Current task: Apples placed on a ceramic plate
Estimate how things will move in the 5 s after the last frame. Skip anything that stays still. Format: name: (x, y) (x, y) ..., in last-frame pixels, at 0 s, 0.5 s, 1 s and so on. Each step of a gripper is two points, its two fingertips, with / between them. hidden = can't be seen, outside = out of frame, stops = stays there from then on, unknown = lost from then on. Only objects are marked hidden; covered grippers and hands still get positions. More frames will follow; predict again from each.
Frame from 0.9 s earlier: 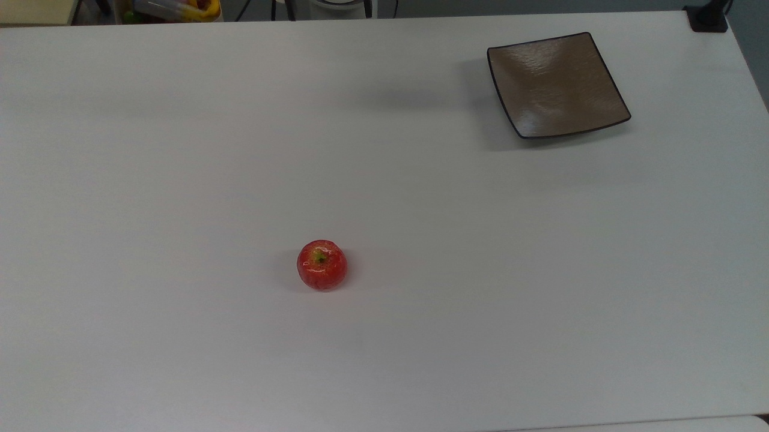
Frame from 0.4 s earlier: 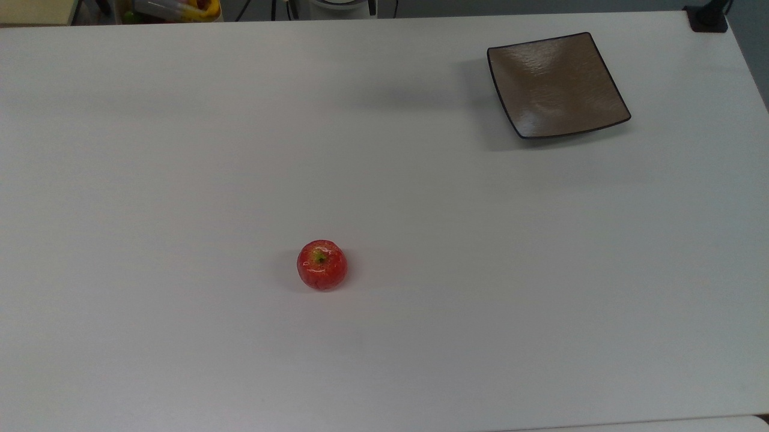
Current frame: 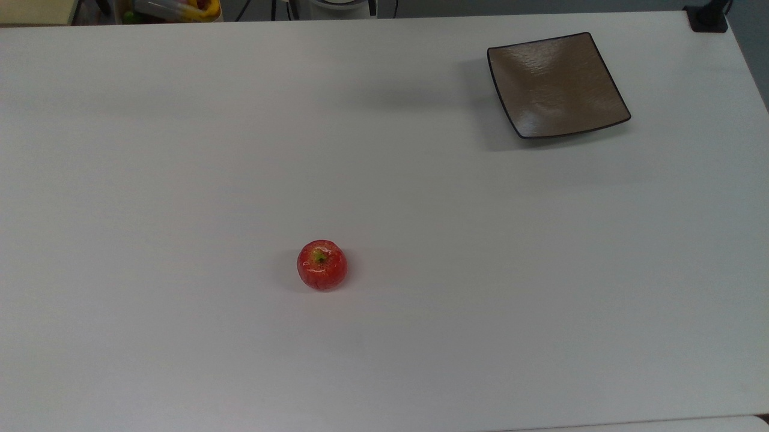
red apple: (322, 265) (322, 265) (322, 265) (322, 265) (322, 265) (322, 265) (321, 266) (322, 267) (318, 249) (332, 137) (364, 39)
gripper: (302, 16)/(370, 13) (309, 25)/(376, 22) (311, 57)/(381, 54) (294, 166)/(362, 166) (294, 235)/(356, 235) (290, 264)/(348, 263) (290, 266)/(346, 265) (298, 269)/(342, 267) (294, 262)/(341, 261) (302, 148)/(356, 147) (338, 37)/(391, 31)

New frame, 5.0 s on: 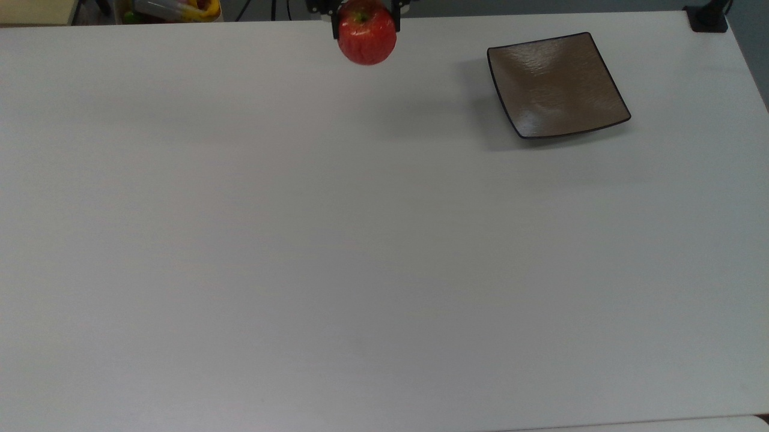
red apple: (367, 34) (448, 6) (531, 0) (559, 48) (560, 85) stops
gripper: (340, 34)/(393, 28) (420, 7)/outside (519, 4)/outside (547, 58)/(582, 45) (541, 97)/(574, 88) (542, 99)/(581, 88) (543, 86)/(588, 77) (513, 7)/(577, 7) outside (293, 2)/(363, 3) (304, 17)/(371, 12)

